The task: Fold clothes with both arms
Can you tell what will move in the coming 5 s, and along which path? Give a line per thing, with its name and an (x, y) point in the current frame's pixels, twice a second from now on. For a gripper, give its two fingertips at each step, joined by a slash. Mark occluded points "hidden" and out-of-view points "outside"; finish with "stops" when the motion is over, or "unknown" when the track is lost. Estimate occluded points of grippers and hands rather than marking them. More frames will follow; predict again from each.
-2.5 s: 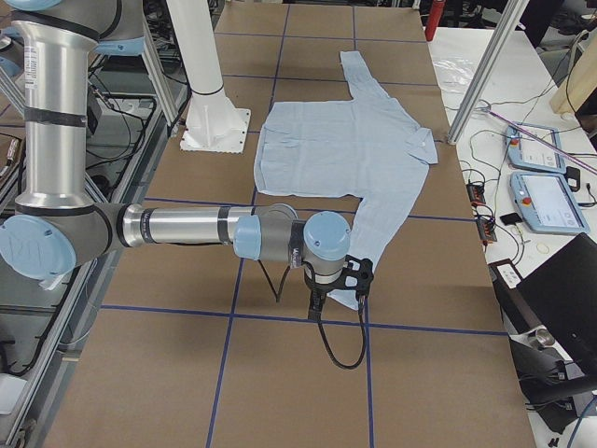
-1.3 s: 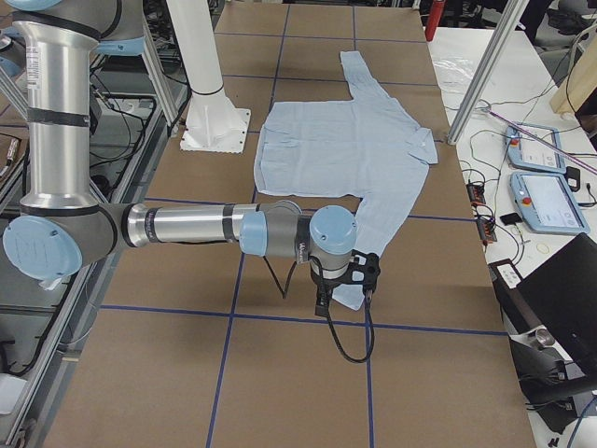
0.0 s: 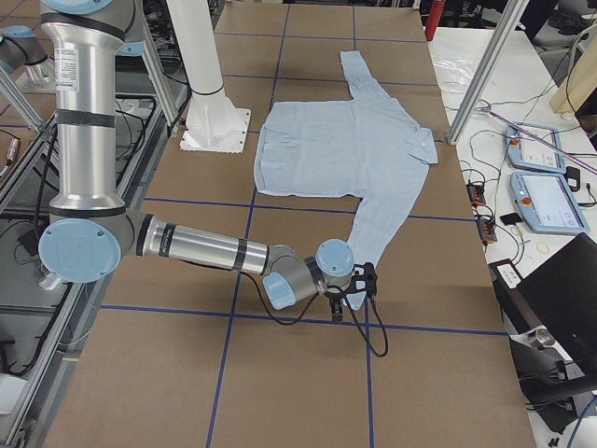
robot's right gripper: (335, 283)/(337, 312) (339, 281)/(342, 309) (338, 284)/(341, 310) (339, 287)/(342, 310) (340, 290)/(342, 306) (341, 292)/(342, 302) (343, 293)/(343, 293) (341, 293)/(341, 297) (339, 286)/(341, 306) (337, 289)/(339, 307) (338, 295)/(338, 300)

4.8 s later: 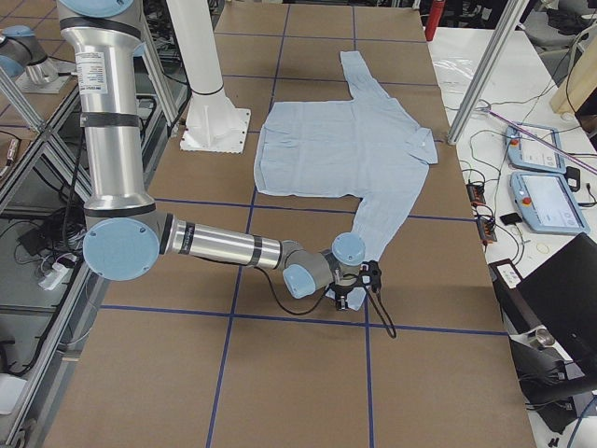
light blue shirt: (351, 159) (351, 157) (351, 156) (350, 153) (348, 150) (344, 145) stops
robot's left gripper: outside outside outside outside outside outside outside outside outside (354, 2)/(353, 9) (352, 21)/(354, 28)
robot's right gripper: (337, 291)/(339, 306) (339, 295)/(339, 295) (345, 264)/(345, 264) (367, 189)/(367, 189) (376, 121)/(376, 121) (372, 102)/(372, 102) (370, 106)/(370, 106) (370, 103)/(373, 109) (364, 93)/(369, 108) (362, 97)/(364, 110) (364, 119)/(368, 133)

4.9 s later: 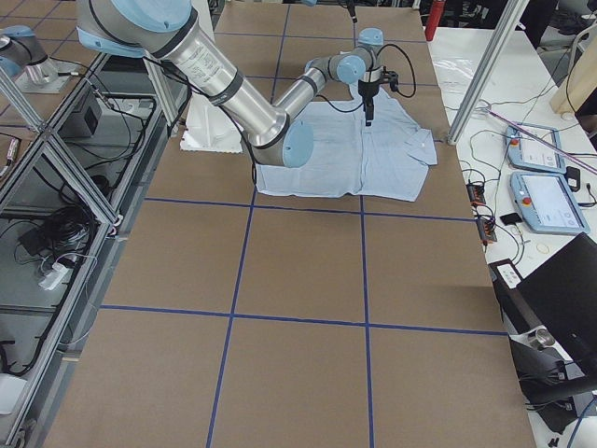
robot's left gripper: (353, 18)/(354, 25) (346, 39)/(351, 45) (344, 45)/(348, 51) (342, 49)/(346, 55) (343, 51)/(346, 56) (343, 52)/(345, 55) (345, 53)/(345, 53) (352, 48)/(352, 48) (369, 48)/(369, 48) (386, 54)/(386, 54) (390, 56)/(390, 56)
robot's right gripper: (365, 115)/(367, 128) (363, 139)/(369, 155) (358, 145)/(365, 162) (358, 145)/(365, 163) (358, 145)/(365, 162) (358, 144)/(365, 162) (357, 146)/(364, 164) (351, 156)/(357, 175) (341, 178)/(346, 198) (335, 194)/(340, 216) (335, 195)/(340, 216)

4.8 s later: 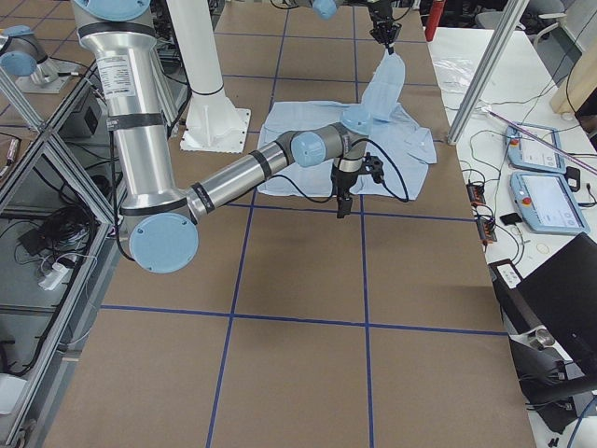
robot's left gripper: (390, 54)/(391, 54) (386, 65)/(386, 65) (374, 98)/(375, 98) (360, 137)/(360, 137) (352, 142)/(360, 144) (346, 126)/(354, 130) (335, 95)/(338, 100) (327, 79)/(328, 85) stops
robot's right gripper: (335, 195)/(340, 217) (336, 194)/(341, 216) (336, 194)/(341, 215) (336, 192)/(342, 213) (339, 188)/(345, 209) (341, 175)/(344, 196) (317, 168)/(315, 187) (285, 169)/(283, 189) (277, 177)/(276, 196) (272, 180)/(271, 199) (269, 183)/(268, 198)

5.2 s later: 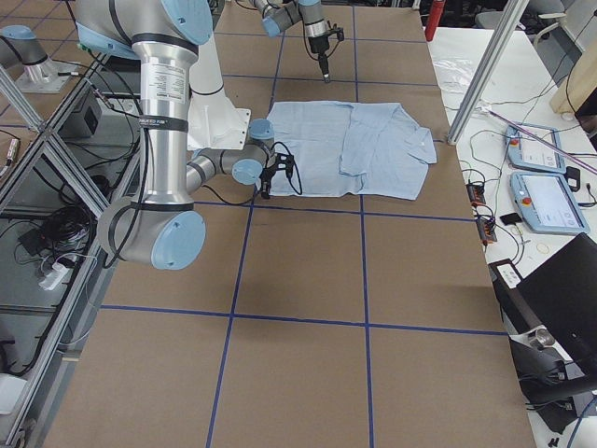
robot's left gripper: (327, 78)/(328, 84) (327, 78)/(328, 84) (327, 78)/(328, 84) (316, 77)/(318, 84) (295, 92)/(297, 101) (287, 99)/(289, 107) (284, 101)/(286, 108) (280, 103)/(281, 109) (280, 103)/(281, 109) (280, 105)/(281, 108) (281, 104)/(281, 104)
robot's right gripper: (269, 187)/(267, 198) (269, 190)/(268, 196) (269, 190)/(269, 190) (272, 187)/(272, 187) (274, 181)/(274, 181) (274, 180)/(274, 180) (275, 180)/(275, 180) (275, 180)/(275, 181) stops

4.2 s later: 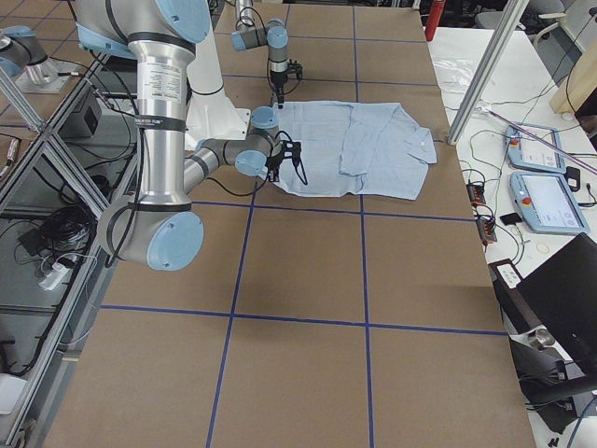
light blue shirt: (347, 148) (348, 148) (349, 148) (354, 148) (359, 148) (366, 147) (373, 146) (379, 146) (381, 147) stops
robot's left gripper: (280, 104)/(281, 109) (280, 105)/(280, 105) (283, 103)/(283, 103) (289, 99)/(289, 99) (296, 94)/(296, 94) (317, 80)/(317, 80) (341, 73)/(341, 73) (369, 80)/(369, 80) (387, 87)/(387, 87) (392, 92)/(392, 92) (393, 95)/(393, 95)
robot's right gripper: (277, 181)/(277, 181) (278, 181)/(278, 181) (283, 180)/(283, 180) (288, 180)/(288, 180) (295, 174)/(295, 174) (320, 161)/(320, 161) (361, 156)/(361, 156) (384, 165)/(384, 165) (397, 169)/(396, 169) (405, 170)/(405, 170) (410, 173)/(410, 173)

